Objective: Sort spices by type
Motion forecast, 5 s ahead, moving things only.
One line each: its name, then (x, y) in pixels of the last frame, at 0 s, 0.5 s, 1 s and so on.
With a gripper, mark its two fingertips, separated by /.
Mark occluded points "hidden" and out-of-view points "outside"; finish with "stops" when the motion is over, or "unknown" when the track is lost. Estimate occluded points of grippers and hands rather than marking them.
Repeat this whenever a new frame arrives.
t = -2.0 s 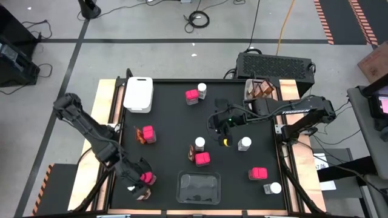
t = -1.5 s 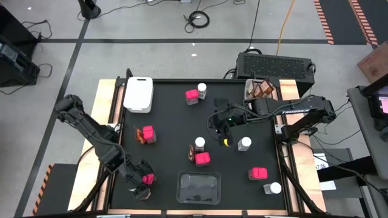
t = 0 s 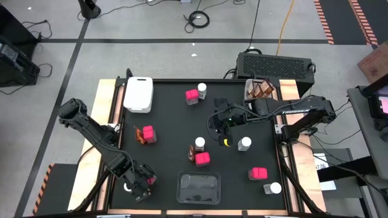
brown spice packet with white label: (143, 193) (148, 193) (157, 182) (174, 144) (184, 119) (190, 118) (187, 122) stops
left gripper: (149, 191)/(139, 196) (148, 190)/(146, 191) (155, 178)/(153, 179) (170, 140)/(169, 142) (180, 117)/(178, 118) (188, 116)/(186, 117) (187, 120)/(185, 121) (189, 119)/(182, 121) (187, 110)/(176, 114) (181, 105)/(173, 110) (176, 116)/(176, 122)
right gripper: (213, 128)/(216, 136) (213, 128)/(216, 136) (214, 125)/(216, 133) (216, 113)/(218, 120) (219, 107)/(219, 113) (216, 106)/(216, 112) (217, 107)/(217, 112) (217, 107)/(217, 113) (216, 107)/(216, 113) (209, 109)/(210, 115) (198, 114)/(198, 120)

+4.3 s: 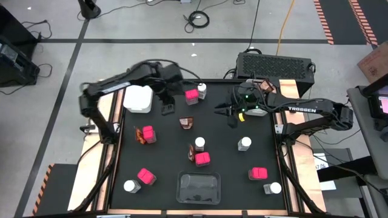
brown spice packet with white label: (186, 123) (186, 123) (186, 123) (186, 123) (188, 120) (192, 115) (196, 109) hidden hidden hidden hidden
left gripper: (182, 100)/(172, 105) (178, 112)/(175, 117) (173, 110)/(173, 116) (170, 109)/(171, 115) (170, 112)/(172, 117) stops
right gripper: (214, 107)/(214, 113) (202, 112)/(203, 118) (189, 115)/(191, 121) (184, 116)/(187, 121) (188, 114)/(190, 118) (192, 110)/(194, 112) (197, 105)/(198, 107) (233, 95)/(234, 97) (249, 96)/(250, 98) (251, 98)/(252, 100) (251, 100)/(252, 101)

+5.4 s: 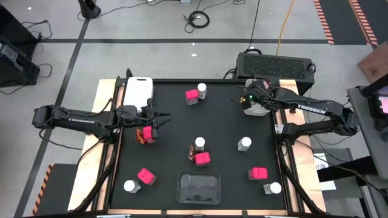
right gripper: (250, 101)/(252, 102) (250, 101)/(252, 103) (250, 101)/(252, 103) (250, 101)/(251, 103) (248, 99)/(250, 104) (244, 95)/(247, 102) (227, 91)/(228, 98) (207, 98)/(205, 104) (195, 115)/(195, 121) (191, 128)/(196, 134) (188, 137)/(195, 141)

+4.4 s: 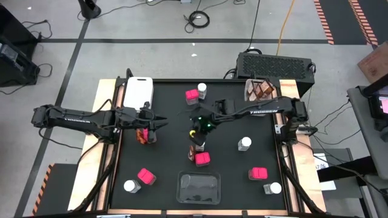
right gripper: (191, 127)/(196, 132) (189, 135)/(195, 140) (187, 144)/(194, 147) (187, 149)/(195, 151) (189, 151)/(195, 153) (190, 151)/(193, 152) (190, 147)/(192, 148) (189, 133)/(191, 134) (190, 126)/(192, 127) stops

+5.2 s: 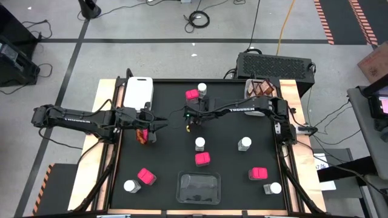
brown spice packet: hidden hidden (215, 107) (252, 100) hidden hidden hidden hidden hidden hidden (256, 105)
right gripper: (192, 125)/(195, 125) (193, 126)/(195, 127) (215, 103)/(217, 105) (252, 97)/(254, 99) (258, 101)/(260, 103) (256, 104)/(258, 105) (253, 104)/(255, 106) (253, 104)/(255, 106) (252, 103)/(255, 107) (251, 103)/(257, 107) (247, 97)/(252, 102)

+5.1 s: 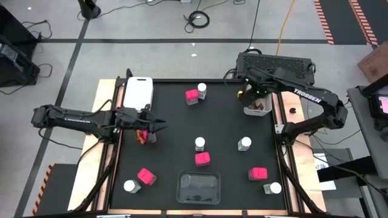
orange-red spice packet: (140, 136) (140, 136) (140, 136) (140, 136) (140, 136) (139, 135) (149, 121) (180, 110) (204, 111) (203, 116) (203, 119)
left gripper: (167, 121)/(168, 127) (150, 126)/(146, 132) (139, 125)/(133, 132) (142, 130)/(135, 134) (140, 132)/(136, 134) (139, 131)/(136, 133) (148, 118)/(146, 120) (179, 106)/(178, 108) (203, 108)/(201, 109) (204, 113)/(202, 114) (204, 116)/(202, 117)
right gripper: (246, 95)/(251, 101) (225, 99)/(229, 105) (216, 110)/(221, 116) (218, 111)/(222, 116) (218, 111)/(222, 116) (218, 111)/(222, 116) (218, 109)/(222, 115) (225, 107)/(227, 113) (233, 107)/(233, 113) (233, 109)/(233, 115) (233, 111)/(233, 116)

